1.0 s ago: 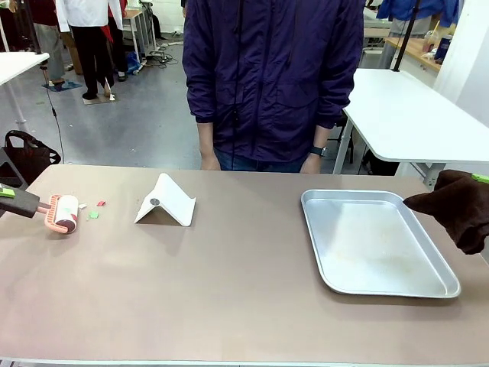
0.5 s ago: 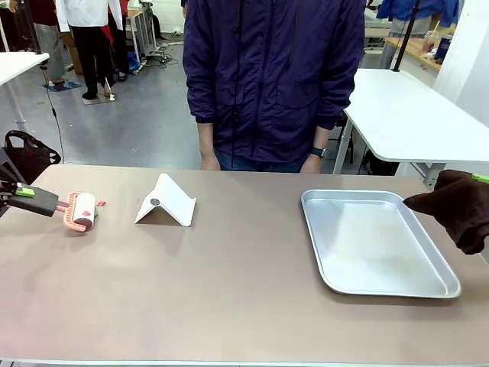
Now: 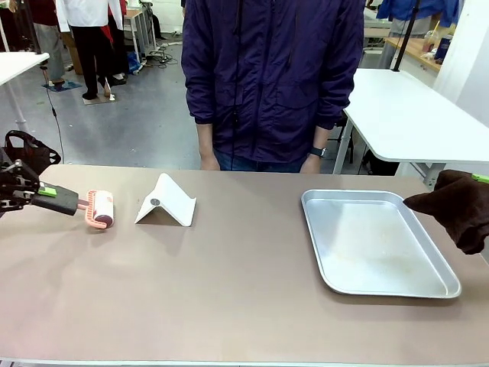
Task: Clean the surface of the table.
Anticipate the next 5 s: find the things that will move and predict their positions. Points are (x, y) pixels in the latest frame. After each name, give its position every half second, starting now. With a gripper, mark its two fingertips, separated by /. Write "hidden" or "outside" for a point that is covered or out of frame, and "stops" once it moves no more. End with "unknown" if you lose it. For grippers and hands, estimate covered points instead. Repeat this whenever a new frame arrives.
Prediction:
lint roller with black handle: (74, 205) (91, 202) (76, 190) (26, 190) (3, 210) (6, 214) (6, 214) (8, 210) (33, 190) (109, 150) (134, 165)
dark brown cloth: (455, 207) (455, 207) (455, 207) (455, 207) (455, 207) (455, 207) (455, 207) (449, 208) (405, 201) (316, 193) (293, 210)
green paper scrap: hidden (122, 207) (100, 193) hidden hidden hidden hidden hidden hidden (137, 157) (158, 171)
red paper scrap: hidden hidden hidden hidden (25, 206) (34, 209) (34, 209) (45, 206) (60, 202) hidden hidden
robot's left gripper: (51, 195)/(46, 202) (71, 194)/(66, 200) (53, 181)/(50, 188) outside outside outside outside outside outside (77, 133)/(75, 141) (144, 148)/(139, 155)
robot's right gripper: (472, 184)/(474, 179) (472, 184)/(474, 179) (472, 184)/(474, 179) (472, 184)/(474, 179) (472, 184)/(474, 179) (472, 184)/(474, 179) (472, 184)/(474, 179) (472, 184)/(474, 180) (420, 181)/(421, 176) (321, 173)/(321, 170) (269, 200)/(268, 196)

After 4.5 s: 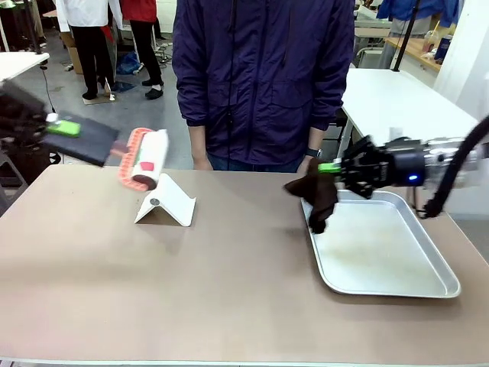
lint roller with black handle: (109, 150) (134, 165) (159, 179) (170, 185) (170, 185) (170, 185) (172, 188) stops
dark brown cloth: (316, 193) (293, 210) (271, 226) (262, 235) (261, 237) (261, 240) stops
green paper scrap: (137, 157) (158, 171) (180, 186) (188, 193) (187, 193) (185, 192) (186, 194) (188, 197) stops
robot's left gripper: (77, 133)/(75, 141) (144, 148)/(139, 155) (156, 170)/(150, 175) (153, 163)/(148, 169) (157, 168)/(151, 173) (159, 164)/(152, 168) (162, 171)/(155, 175) (164, 171)/(156, 175) (165, 170)/(148, 178) (159, 155)/(130, 169) (119, 141)/(91, 164)
robot's right gripper: (321, 173)/(321, 170) (269, 200)/(268, 196) (263, 217)/(262, 214) (264, 214)/(263, 211) (263, 222)/(262, 219) (266, 224)/(265, 221) (266, 224)/(265, 221) (266, 225)/(264, 220) (268, 229)/(263, 213) (281, 232)/(267, 207) (295, 225)/(282, 196)

